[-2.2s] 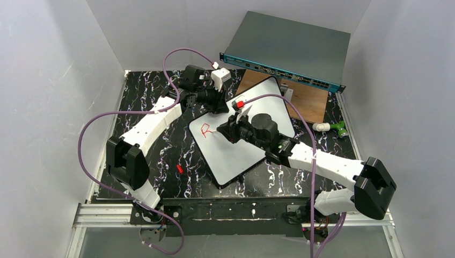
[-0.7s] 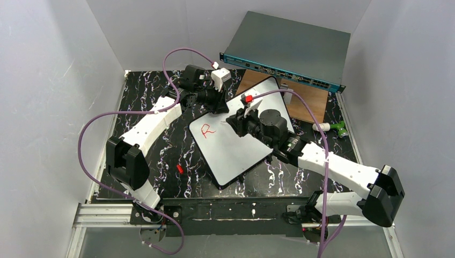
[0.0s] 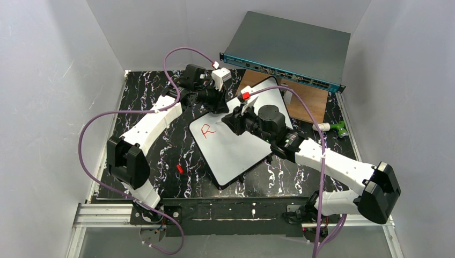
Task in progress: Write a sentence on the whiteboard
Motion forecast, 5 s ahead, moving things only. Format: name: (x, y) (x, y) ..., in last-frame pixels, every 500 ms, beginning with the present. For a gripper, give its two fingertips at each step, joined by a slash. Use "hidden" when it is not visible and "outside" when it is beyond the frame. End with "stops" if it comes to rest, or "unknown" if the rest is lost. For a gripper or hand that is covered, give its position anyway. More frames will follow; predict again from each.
red-ink marker: (226, 119) (223, 121) (223, 120) (223, 118) (223, 117) (220, 118) (222, 117) (234, 113) (235, 120) (233, 124) (228, 118)
robot's right gripper: (223, 117)/(224, 117) (219, 119)/(220, 118) (223, 123)/(224, 122) (224, 125)/(225, 124) (219, 115)/(220, 114) (215, 117)/(216, 117) (217, 117)/(218, 116) (234, 111)/(236, 110) (236, 121)/(237, 120) (226, 122)/(227, 121) (227, 115)/(228, 114)

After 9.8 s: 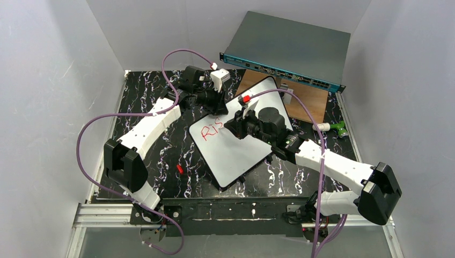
red-ink marker: (228, 124) (232, 120) (234, 116) (233, 115) (236, 112) (236, 111) (234, 113) (235, 115) (236, 116) (243, 114) (252, 119)
robot's right gripper: (225, 123)/(226, 122) (230, 118)/(231, 117) (232, 116)/(233, 115) (231, 114)/(232, 113) (235, 110)/(236, 109) (232, 111)/(233, 111) (230, 112)/(231, 111) (231, 114)/(232, 113) (236, 115)/(237, 114) (239, 113)/(240, 113) (252, 121)/(253, 120)

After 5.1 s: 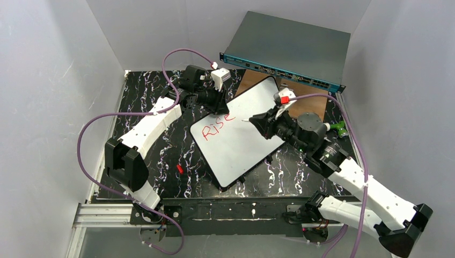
red-ink marker: (253, 120) (256, 133) (259, 127) (258, 117) (252, 116) (249, 115) (248, 113) (248, 113) (251, 105) (255, 100) (251, 102)
robot's right gripper: (251, 117)/(252, 116) (252, 133)/(253, 132) (256, 125)/(257, 124) (254, 117)/(255, 116) (248, 115)/(249, 114) (247, 113)/(248, 112) (245, 111)/(246, 111) (246, 113)/(247, 112) (251, 100)/(252, 99) stops

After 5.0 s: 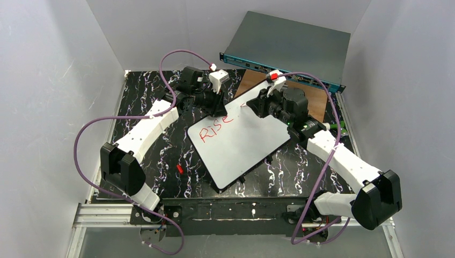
robot's right gripper: (248, 101)/(249, 101) (247, 105)/(248, 105) (251, 106)/(252, 105) (252, 108)/(253, 108) (249, 112)/(250, 112) (247, 109)/(248, 109) (253, 90)/(254, 90) (254, 93)/(255, 93) (253, 92)/(254, 92) (255, 103)/(257, 103) (256, 105)/(257, 105)

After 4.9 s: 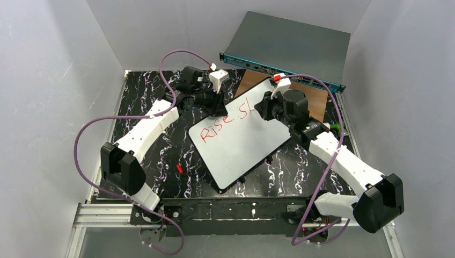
red-ink marker: (258, 105) (257, 102) (257, 96) (260, 98) (262, 104) (263, 107) (265, 106) (265, 96) (264, 95) (264, 92) (264, 89)
robot's right gripper: (256, 105)/(257, 105) (255, 101)/(256, 101) (255, 96)/(256, 96) (258, 97)/(259, 97) (260, 106)/(261, 105) (260, 108)/(262, 107) (263, 102)/(264, 101) (263, 96)/(264, 95) (263, 95)/(264, 95) (264, 104)/(266, 103) (264, 92)/(265, 92)

